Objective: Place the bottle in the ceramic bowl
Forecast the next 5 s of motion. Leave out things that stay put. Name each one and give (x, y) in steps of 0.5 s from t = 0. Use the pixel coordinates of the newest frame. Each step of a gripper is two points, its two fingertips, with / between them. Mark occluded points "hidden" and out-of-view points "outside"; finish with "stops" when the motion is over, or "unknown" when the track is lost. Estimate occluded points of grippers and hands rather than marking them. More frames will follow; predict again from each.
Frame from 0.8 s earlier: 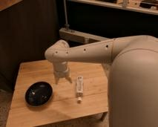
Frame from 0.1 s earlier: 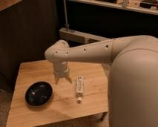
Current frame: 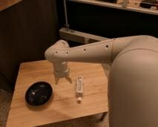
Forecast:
robot's right gripper: (56, 83)/(71, 81) (56, 83)/(71, 81) (56, 83)/(71, 81) (56, 83)/(71, 81) (56, 83)/(71, 81) (57, 82)/(72, 81) (67, 75)/(80, 74) (76, 75)/(88, 74) (75, 75)/(88, 74) (74, 76)/(86, 75) (73, 79)/(85, 79)

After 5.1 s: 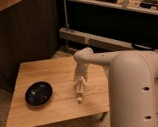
clear bottle with white label and cap: (80, 88) (80, 88) (78, 88) (74, 81) (66, 77) (59, 79) (52, 81) (45, 84) (41, 86) (38, 87) (39, 87)
robot's right gripper: (73, 80)/(85, 80) (73, 84)/(85, 84) (75, 85)/(78, 85) (72, 78)/(73, 78) (65, 73)/(66, 73) (56, 75)/(57, 75) (48, 76)/(49, 76) (43, 78)/(44, 78) (38, 81)/(39, 81) (33, 83)/(37, 82) (29, 84)/(41, 80)

